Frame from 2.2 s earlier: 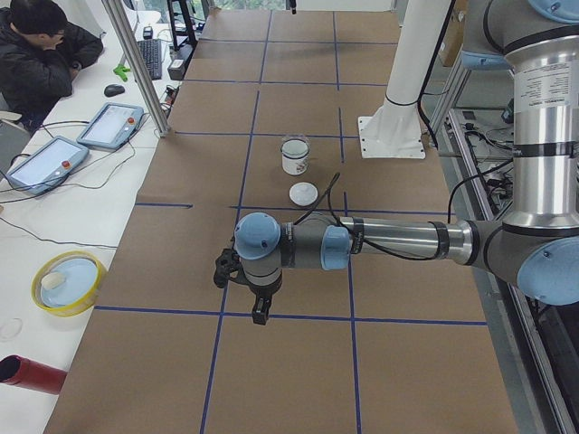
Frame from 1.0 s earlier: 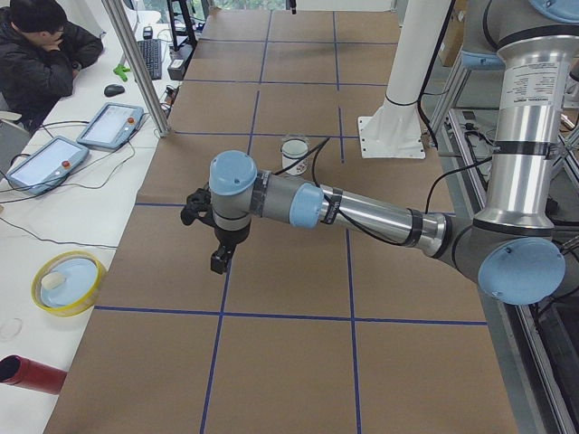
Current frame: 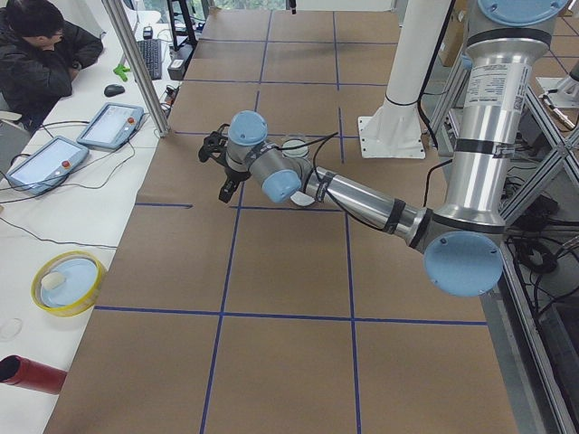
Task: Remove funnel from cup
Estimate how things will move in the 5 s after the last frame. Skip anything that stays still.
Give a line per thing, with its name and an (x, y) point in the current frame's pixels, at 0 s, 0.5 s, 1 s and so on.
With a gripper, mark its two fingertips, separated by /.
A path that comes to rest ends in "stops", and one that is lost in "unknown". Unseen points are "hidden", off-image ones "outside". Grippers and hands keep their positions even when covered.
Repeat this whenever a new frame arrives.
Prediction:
clear glass funnel: (295, 145) (295, 145) (295, 145) (295, 144) (295, 143) (295, 141) (281, 129) (256, 117) (226, 136) (214, 151) (210, 158)
robot's left gripper: (227, 199)/(242, 176) (265, 166)/(270, 145) (289, 141)/(288, 124) (293, 143)/(292, 127) (294, 141)/(293, 134) (294, 135)/(294, 134) (283, 110)/(283, 109) (251, 103)/(251, 102) (218, 125)/(217, 124) (204, 143)/(203, 142) (205, 148)/(202, 144)

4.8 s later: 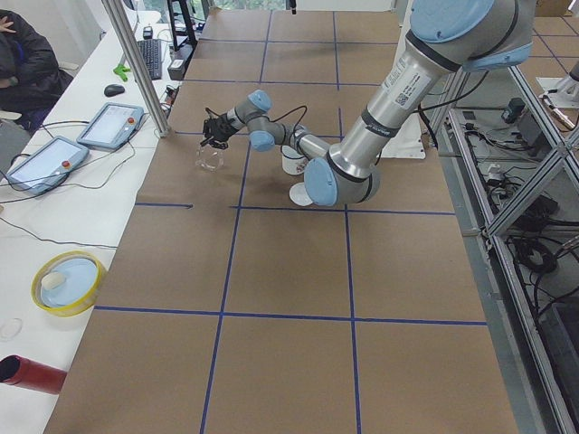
robot's left gripper: (204, 146)/(203, 145) (209, 153)/(200, 139) (220, 147)/(213, 126) (246, 144)/(246, 124) (276, 163)/(280, 146) (297, 176)/(302, 161) (296, 192)/(301, 175) (299, 199)/(305, 181) (304, 195)/(309, 181) stops

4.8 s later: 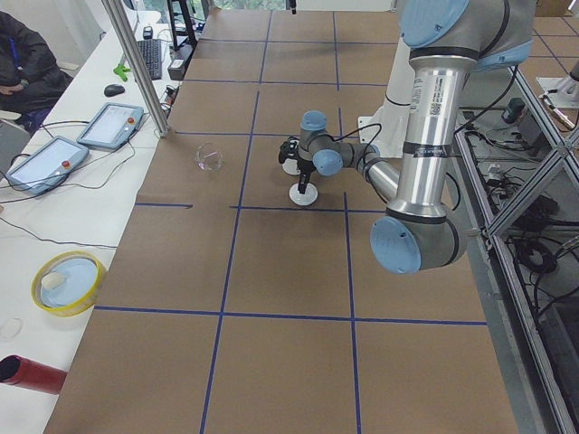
white round lid: (303, 193) (303, 192) (303, 189) (298, 167) (292, 145) (292, 139) (294, 142) (296, 145) stops
robot's left gripper: (303, 193)/(307, 181) (303, 193)/(306, 183) (302, 189)/(304, 182) (291, 166)/(293, 159) (289, 134)/(291, 128) (294, 138)/(295, 132) (296, 142)/(297, 136) (296, 143)/(297, 137) stops

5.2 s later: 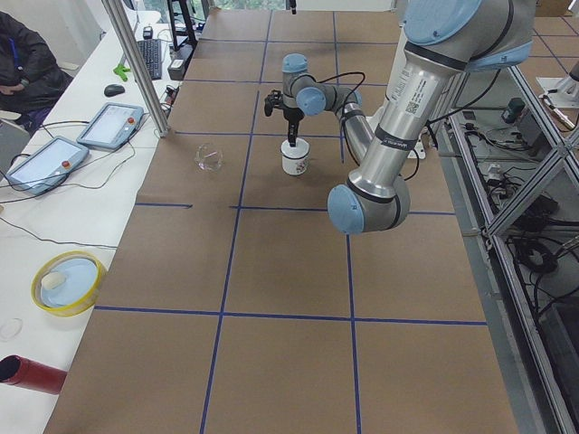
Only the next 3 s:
robot's left gripper: (293, 146)/(295, 139) (288, 148)/(293, 132) (251, 164)/(263, 147) (250, 227)/(261, 203) (260, 283)/(269, 253) (260, 292)/(269, 261) (267, 301)/(276, 269)

